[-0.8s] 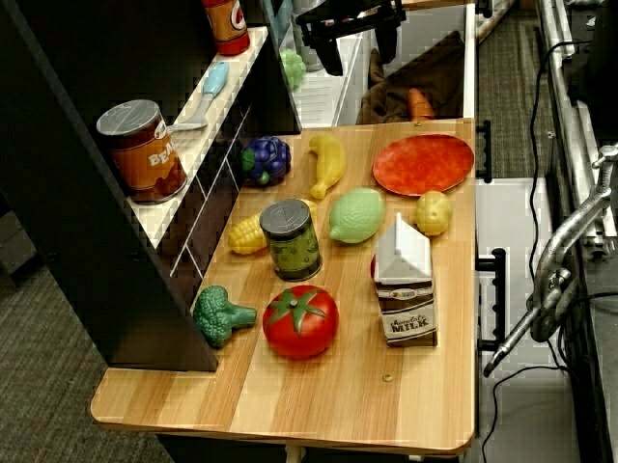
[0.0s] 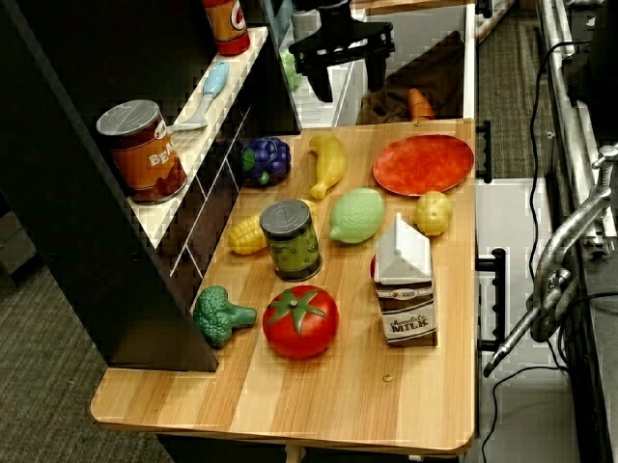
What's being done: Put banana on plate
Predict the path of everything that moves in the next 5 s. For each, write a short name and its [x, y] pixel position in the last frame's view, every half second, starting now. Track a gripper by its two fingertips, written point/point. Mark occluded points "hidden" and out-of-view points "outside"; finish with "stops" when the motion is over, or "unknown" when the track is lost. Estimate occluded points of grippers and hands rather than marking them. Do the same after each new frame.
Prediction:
yellow banana: [328, 164] [328, 164] [328, 164] [328, 164] [328, 164] [328, 164] [327, 165] [328, 165] [337, 159] [368, 117] [401, 119]
black robot gripper: [326, 101]/[376, 91] [322, 116]/[372, 107] [317, 131]/[368, 123] [316, 141]/[367, 132] [318, 149]/[368, 135] [315, 156]/[363, 141] [308, 162]/[356, 149] [306, 167]/[351, 153] [318, 160]/[359, 146] [350, 120]/[390, 104] [384, 120]/[428, 105]

